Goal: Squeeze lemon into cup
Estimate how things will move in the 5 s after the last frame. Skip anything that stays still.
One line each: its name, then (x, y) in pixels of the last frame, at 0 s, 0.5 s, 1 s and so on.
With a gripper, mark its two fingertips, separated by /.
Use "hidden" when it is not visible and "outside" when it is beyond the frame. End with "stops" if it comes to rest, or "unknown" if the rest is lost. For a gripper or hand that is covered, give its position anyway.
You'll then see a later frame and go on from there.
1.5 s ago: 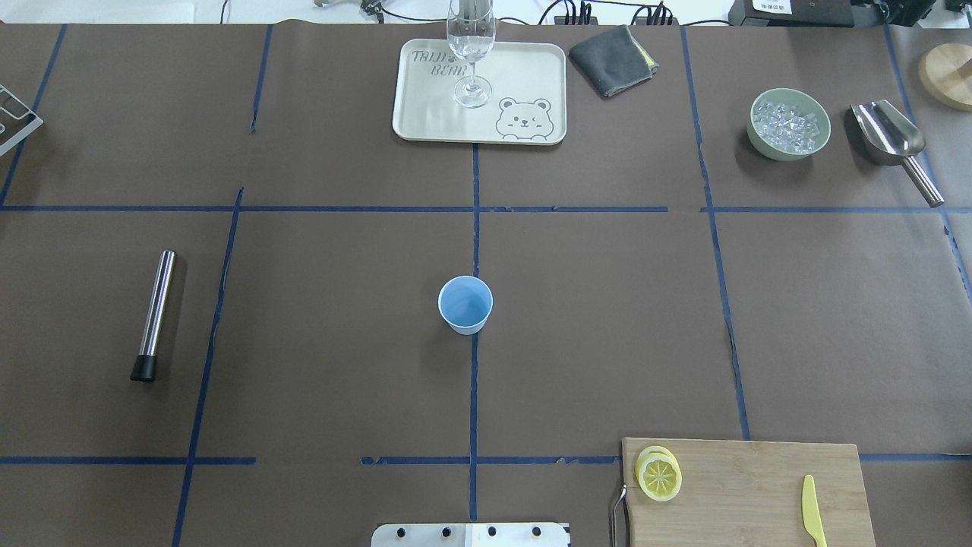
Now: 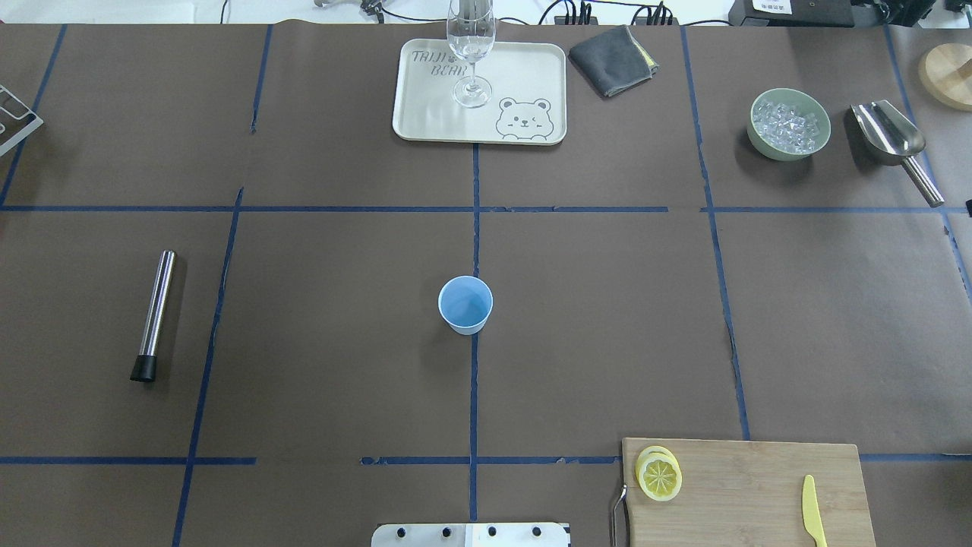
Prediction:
robot's left gripper: outside outside outside outside/(16, 175) outside/(30, 179) outside/(35, 176) stops
robot's right gripper: (970, 212)/outside (827, 242)/(888, 252) (718, 331)/(779, 338) (674, 411)/(737, 411) (618, 456)/(680, 452) (609, 462)/(671, 459) (626, 463)/(689, 460) (630, 466)/(692, 462) (627, 468)/(689, 464) (630, 471)/(681, 468) (635, 472)/(677, 470)

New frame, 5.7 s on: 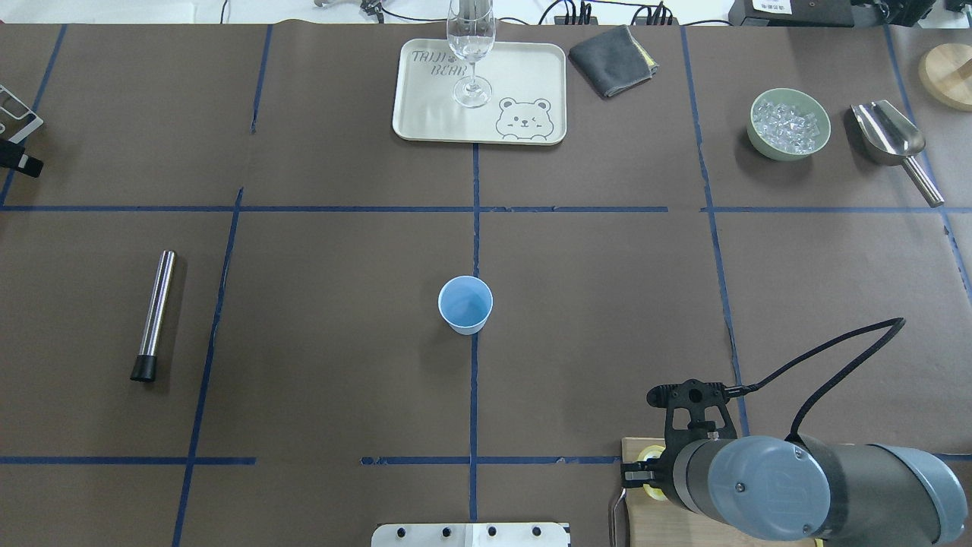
lemon slice: (659, 477) (658, 474) (650, 449) (641, 421) (569, 358) (515, 327) (485, 307) (472, 299) (464, 299) (465, 304) (466, 309)
robot's left gripper: outside/(37, 170) outside/(37, 170) outside/(38, 169) outside/(39, 168) outside/(39, 168) outside/(39, 168) outside/(38, 169) outside/(38, 169) outside/(38, 169) outside/(38, 169) (3, 152)/(58, 163)
robot's right gripper: (638, 470)/(675, 468) (639, 463)/(675, 462) (638, 446)/(676, 446) (612, 395)/(650, 399) (538, 334)/(576, 340) (484, 308)/(521, 314) (466, 290)/(503, 296) (446, 281)/(483, 287) (446, 282)/(484, 288) (442, 283)/(489, 291) (445, 281)/(507, 290)

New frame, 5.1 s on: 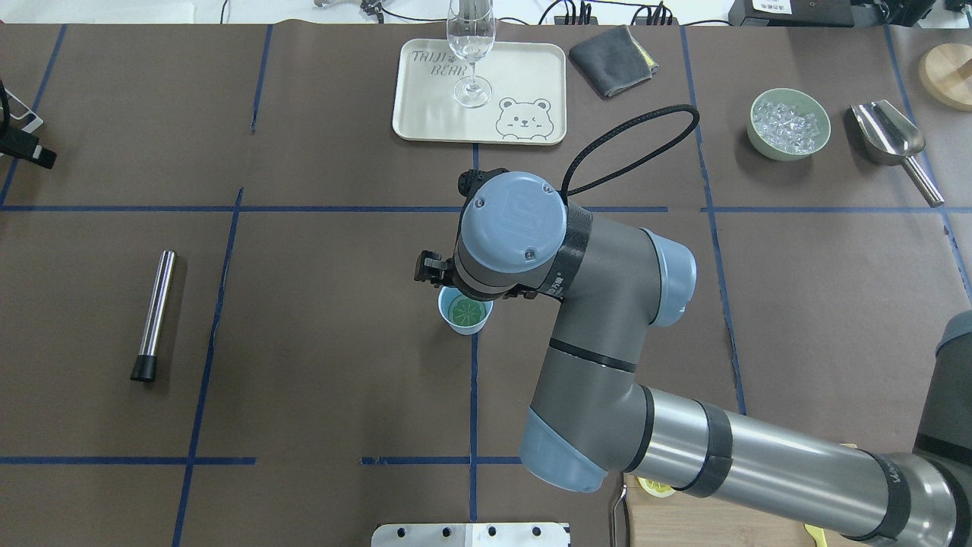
steel muddler with black tip: (155, 316) (155, 316) (155, 316) (155, 316) (155, 316) (155, 316) (155, 316) (155, 316) (153, 315) (143, 268) (150, 205)
robot's left gripper: (22, 158)/(78, 167) (102, 199)/(159, 205) (106, 242)/(164, 246) (128, 284)/(185, 287) (131, 289)/(188, 293) (135, 289)/(189, 294) (136, 290)/(188, 294) (142, 293)/(183, 296) (156, 295)/(173, 296) (146, 257)/(164, 259) (145, 171)/(165, 173)
robot's right gripper: (459, 276)/(522, 284) (561, 235)/(625, 234) (690, 173)/(753, 164) (800, 144)/(862, 131) (820, 137)/(882, 125) (818, 133)/(880, 121) (817, 132)/(879, 120) (817, 132)/(879, 120) (817, 132)/(879, 120) (823, 130)/(885, 118) (827, 135)/(888, 125)

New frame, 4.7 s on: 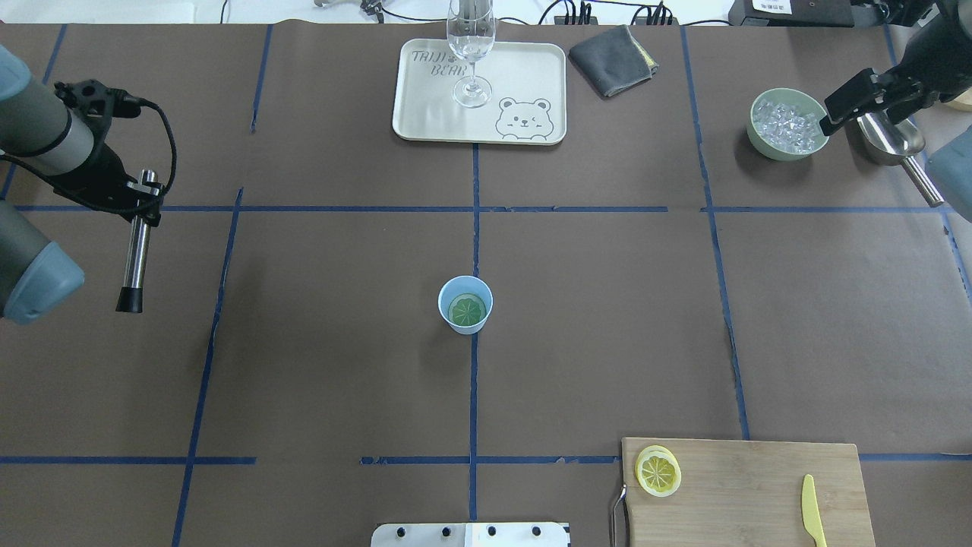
steel muddler with black tip: (138, 242) (157, 181) (179, 93) (231, 79) (303, 73) (329, 73) (362, 93) (389, 142) (416, 194) (435, 229) (445, 244)
robot's left gripper: (139, 220)/(157, 222) (156, 142)/(176, 143) (177, 60)/(200, 63) (257, 57)/(280, 63) (294, 35)/(316, 42) (319, 36)/(341, 42) (355, 64)/(377, 71) (382, 106)/(405, 112) (415, 189)/(437, 196) (425, 206)/(447, 213) (431, 212)/(453, 219)
robot's right gripper: (825, 130)/(887, 119) (828, 138)/(889, 129) (830, 141)/(889, 135) (904, 146)/(965, 141) outside outside outside outside outside stops

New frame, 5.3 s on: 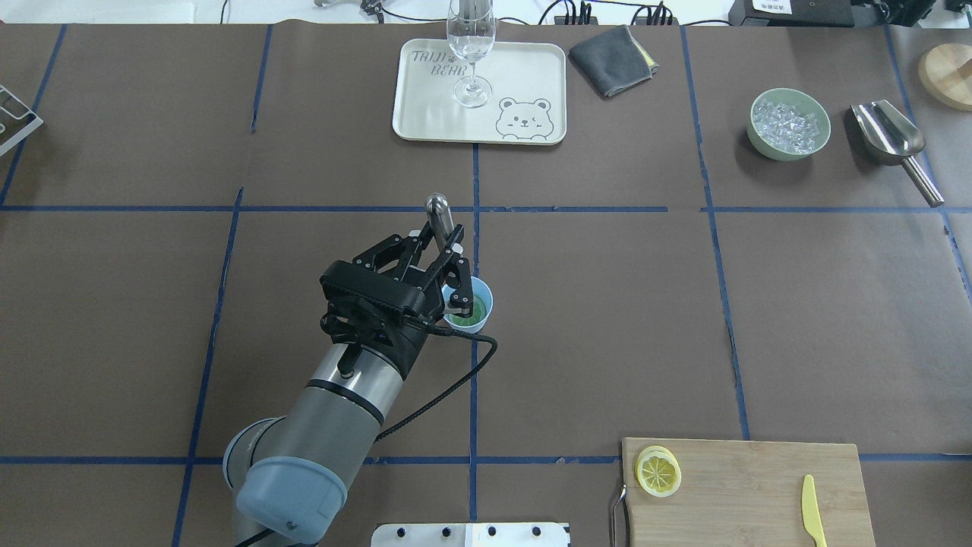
steel muddler with black tip: (450, 251) (455, 262) (461, 273) (462, 279) (462, 281) (464, 273) (461, 239) (442, 195) (426, 159) (393, 140) (347, 139)
robot's left gripper: (438, 219)/(459, 226) (449, 228)/(469, 235) (455, 254)/(475, 262) (455, 265)/(474, 273) (455, 266)/(474, 274) (459, 256)/(479, 264) (458, 219)/(480, 229) (431, 154)/(454, 166) (419, 110)/(441, 124) (398, 107)/(417, 123) (345, 104)/(362, 121)

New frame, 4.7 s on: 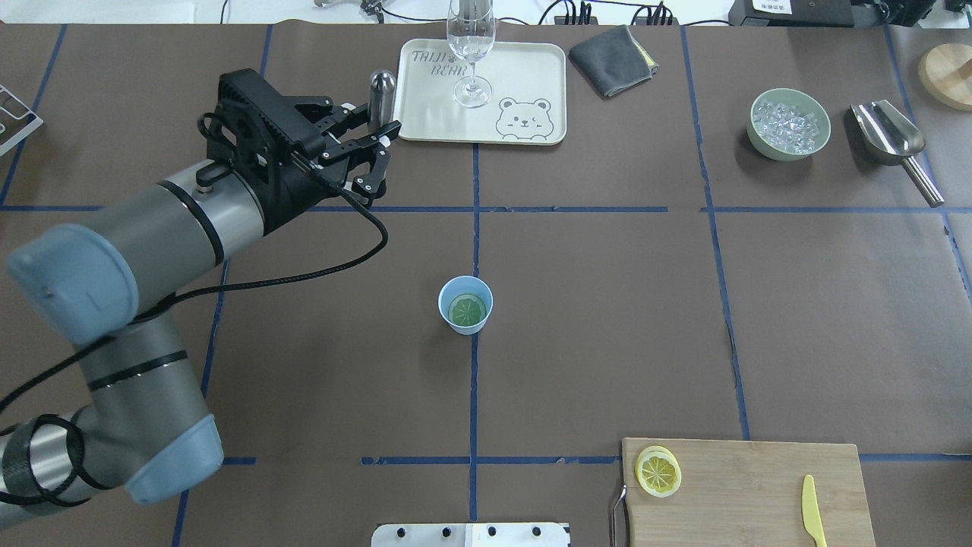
steel muddler with black tip: (375, 135) (328, 141) (300, 204) (247, 237) (191, 255) (144, 260) (124, 275) (103, 280) (87, 286) stops
robot's left gripper: (378, 107)/(396, 124) (328, 110)/(346, 125) (303, 173)/(321, 184) (249, 207)/(268, 215) (195, 230)/(214, 235) (141, 233)/(160, 238) (128, 251)/(147, 255) (104, 249)/(123, 252) (86, 265)/(105, 268) stops

